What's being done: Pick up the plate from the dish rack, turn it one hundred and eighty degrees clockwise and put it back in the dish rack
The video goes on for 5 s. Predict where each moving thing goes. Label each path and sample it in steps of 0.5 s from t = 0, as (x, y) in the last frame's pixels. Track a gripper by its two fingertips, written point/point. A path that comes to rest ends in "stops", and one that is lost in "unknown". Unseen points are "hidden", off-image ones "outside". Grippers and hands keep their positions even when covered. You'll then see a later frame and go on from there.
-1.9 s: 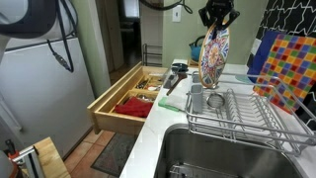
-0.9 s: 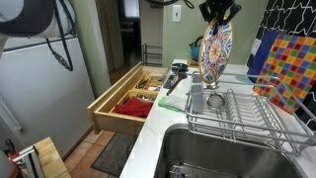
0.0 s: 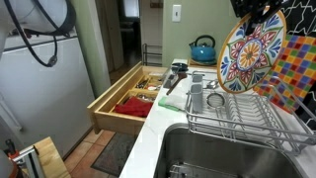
colorful patterned plate: (251, 50) (234, 60) (204, 91) (225, 103) (229, 105) stops
gripper: (245, 34)/(248, 36) (238, 33)/(240, 34) (243, 34)/(244, 34) (238, 48)/(239, 48) (226, 48)/(234, 52) (211, 49)/(234, 54) (201, 61)/(228, 61) (199, 63)/(226, 62) (193, 79)/(217, 75) (190, 91)/(212, 85) (192, 89)/(214, 82)

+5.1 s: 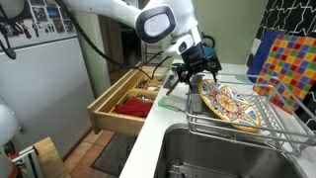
colorful patterned plate: (229, 105) (229, 105) (230, 105) (230, 103) (232, 101) (236, 99) (239, 99) (241, 96) (248, 87) (242, 73) (239, 69)
gripper: (192, 89)/(214, 82) (194, 88)/(215, 82) (200, 91)/(217, 87) (202, 87)/(221, 82) (207, 82)/(226, 77) (216, 79)/(235, 74) (218, 84)/(233, 82) (228, 80)/(230, 79) (236, 69)/(239, 69) (232, 54)/(235, 54) (231, 52)/(233, 52)

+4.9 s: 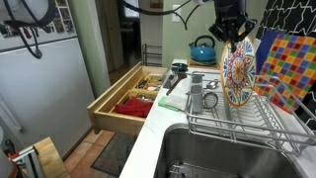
colorful patterned plate: (238, 70) (239, 66) (247, 61) (260, 65) (263, 68) (257, 67) (252, 61) (250, 68) (249, 73) (252, 78) (256, 83)
gripper: (231, 52)/(233, 52) (232, 50)/(234, 50) (238, 44)/(240, 45) (252, 49)/(253, 51) (251, 56)/(253, 58) (247, 59)/(248, 60) (243, 50)/(244, 51) (241, 57)/(242, 58) (240, 62)/(241, 63) (237, 65)/(239, 68) (238, 60)/(245, 71)

